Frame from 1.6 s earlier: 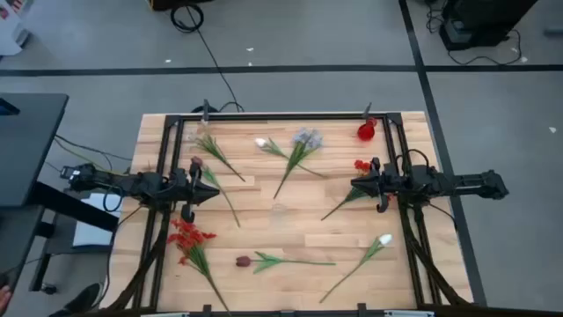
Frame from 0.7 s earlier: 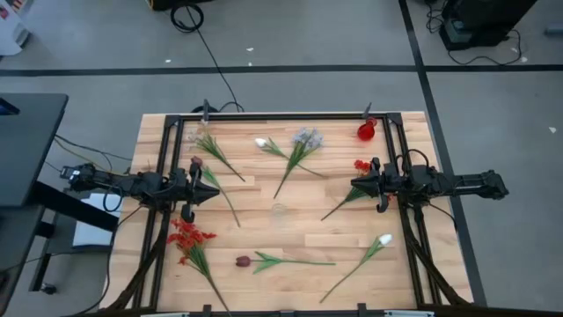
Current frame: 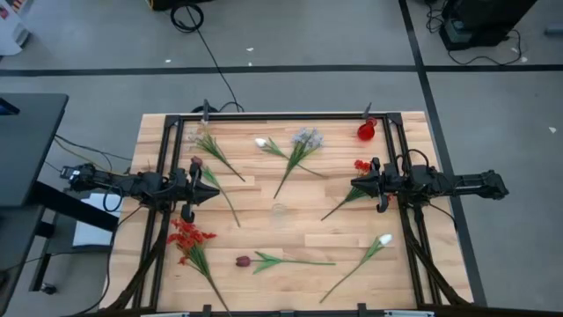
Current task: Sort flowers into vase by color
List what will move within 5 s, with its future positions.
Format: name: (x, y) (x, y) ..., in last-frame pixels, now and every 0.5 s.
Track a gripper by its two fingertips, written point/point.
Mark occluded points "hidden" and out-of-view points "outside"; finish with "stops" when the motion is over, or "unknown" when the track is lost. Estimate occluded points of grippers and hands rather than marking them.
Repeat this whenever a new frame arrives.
robot's left gripper: (220, 192)/(220, 194) (220, 192)/(220, 194) (217, 186)/(217, 188) (217, 170)/(218, 171) (225, 174)/(226, 175) (220, 165)/(221, 166) (227, 174)/(228, 178) (231, 170)/(233, 173) (232, 162)/(236, 164) (205, 176)/(213, 175) (205, 183)/(213, 180)
robot's right gripper: (351, 183)/(351, 181) (351, 183)/(351, 181) (351, 183)/(351, 181) (374, 146)/(374, 144) (381, 132)/(382, 131) (367, 139)/(366, 139) (339, 143)/(339, 144) (319, 154)/(320, 155) (312, 159)/(314, 159) (301, 177)/(308, 178) (308, 179)/(315, 180)

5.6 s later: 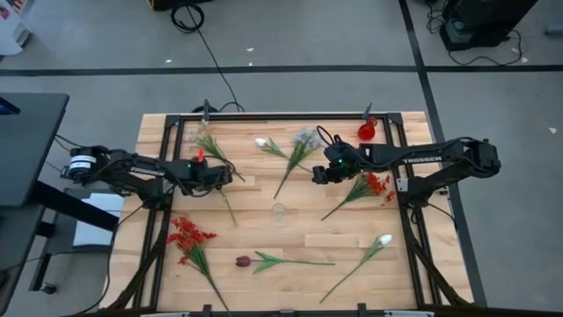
dark purple tulip: (216, 182) (226, 170) (246, 157) (266, 147) (267, 159) (276, 172) (285, 180) (294, 187) stops
robot's left gripper: (210, 184)/(215, 183) (225, 173)/(225, 173) (260, 146)/(260, 147) (275, 162)/(275, 162) (274, 172)/(274, 172) (283, 186)/(283, 186) (282, 184)/(281, 194) (261, 173)/(262, 182) (255, 172)/(257, 179) (247, 178)/(250, 185) (223, 176)/(229, 181)
robot's right gripper: (312, 181)/(319, 180) (311, 185)/(318, 183) (305, 189)/(311, 188) (303, 186)/(308, 185) (307, 181)/(312, 181) (307, 185)/(312, 183) (310, 185)/(316, 184) (311, 181)/(317, 181) (346, 182)/(354, 183) (363, 192)/(373, 194) (333, 201)/(343, 206)

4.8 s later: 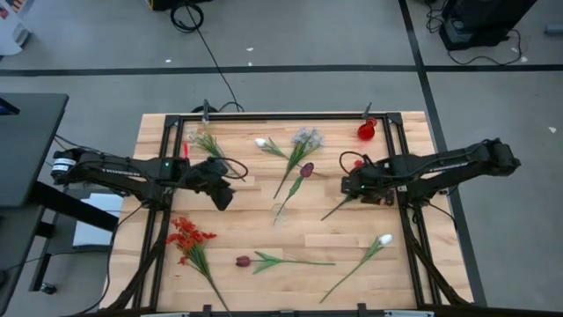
sparse pale blue flower bunch: (211, 149) (211, 149) (211, 149) (212, 149) (213, 149) (219, 149) (232, 148) (245, 146) (260, 153) (278, 173) (281, 190)
robot's left gripper: (230, 185)/(234, 191) (207, 157)/(216, 156) (208, 156)/(215, 153) (214, 158)/(221, 153) (213, 158)/(220, 155) (219, 156)/(219, 156) (250, 145)/(251, 146) (261, 154)/(261, 155) (266, 172)/(266, 174) (282, 186)/(282, 188) (283, 185)/(283, 193)
robot's right gripper: (349, 199)/(360, 203) (326, 205)/(337, 209) (326, 195)/(336, 197) (326, 196)/(335, 196) (327, 195)/(335, 193) (327, 194)/(335, 191) (325, 189)/(334, 187) (312, 190)/(319, 189) (311, 175)/(318, 175) (318, 179)/(324, 178) (321, 190)/(328, 188)

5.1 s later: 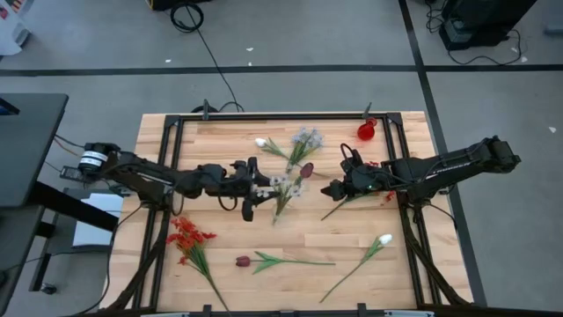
dense pale blue flower bunch: (300, 153) (300, 153) (300, 153) (300, 153) (300, 153) (300, 153) (300, 155) (301, 159) (300, 154) (297, 113) (309, 108)
robot's left gripper: (280, 184)/(280, 194) (253, 183)/(252, 194) (241, 183)/(243, 192) (236, 165)/(241, 173) (248, 158)/(253, 165) (275, 159)/(279, 165) (289, 159)/(293, 165) (287, 165)/(290, 170) (284, 165)/(284, 166) (276, 126)/(276, 126) (287, 130)/(287, 130)
robot's right gripper: (321, 191)/(329, 189) (331, 197)/(340, 196) (329, 195)/(340, 197) (318, 185)/(328, 186) (316, 177)/(325, 177) (328, 180)/(337, 178) (337, 186)/(346, 183) (337, 186)/(346, 183) (336, 186)/(346, 183) (317, 177)/(325, 174) (307, 130)/(312, 127)

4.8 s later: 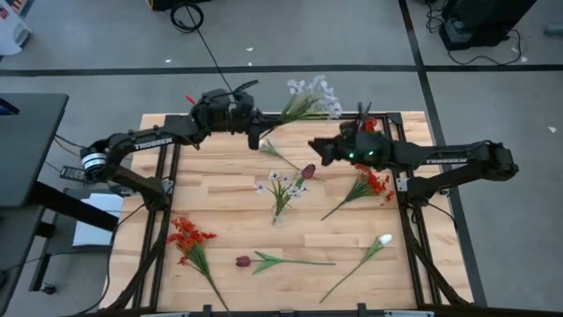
dense pale blue flower bunch: (306, 104) (312, 114) (300, 104) (308, 106) (312, 107) (306, 107) (300, 101) (257, 113) (225, 172) (242, 183) (258, 186)
robot's left gripper: (282, 123)/(282, 123) (288, 129)/(288, 130) (288, 134)/(288, 139) (287, 124)/(289, 133) (290, 126)/(291, 132) (297, 133)/(298, 134) (288, 120)/(288, 121) (248, 141)/(248, 141) (239, 194)/(239, 194) (261, 196)/(261, 196) (269, 199)/(269, 199)
robot's right gripper: (309, 142)/(314, 139) (302, 126)/(305, 122) (300, 118)/(301, 118) (300, 112)/(300, 112) (300, 112)/(300, 112) (300, 115)/(300, 115) (316, 105)/(321, 103) (332, 112)/(338, 110) (331, 115)/(337, 115) (329, 124)/(335, 123) (330, 130)/(336, 129)

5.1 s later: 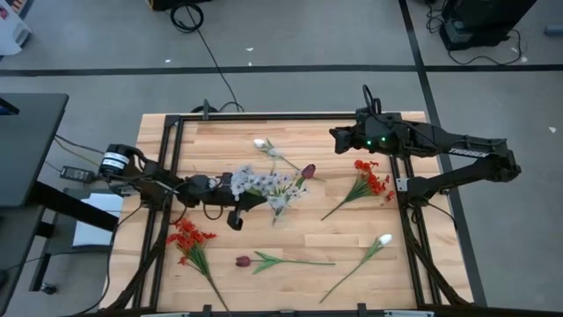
dense pale blue flower bunch: (260, 187) (268, 194) (271, 197) stops
robot's left gripper: (269, 199)/(269, 199) (270, 194)/(268, 204) (265, 197)/(262, 213) (232, 204)/(233, 217) (223, 201)/(231, 207) (217, 204)/(227, 206) (218, 202)/(228, 204) (221, 195)/(228, 203) (221, 220)/(221, 233) (212, 235)/(212, 247) (209, 238)/(208, 250)
robot's right gripper: (330, 131)/(336, 129) (332, 138)/(338, 137) (346, 163)/(353, 161) (345, 192)/(351, 190) (351, 210)/(357, 207) (344, 202)/(349, 198) (339, 207)/(344, 204) (341, 219)/(348, 220) (316, 240)/(320, 237) (291, 260)/(294, 251) (288, 264)/(289, 256)

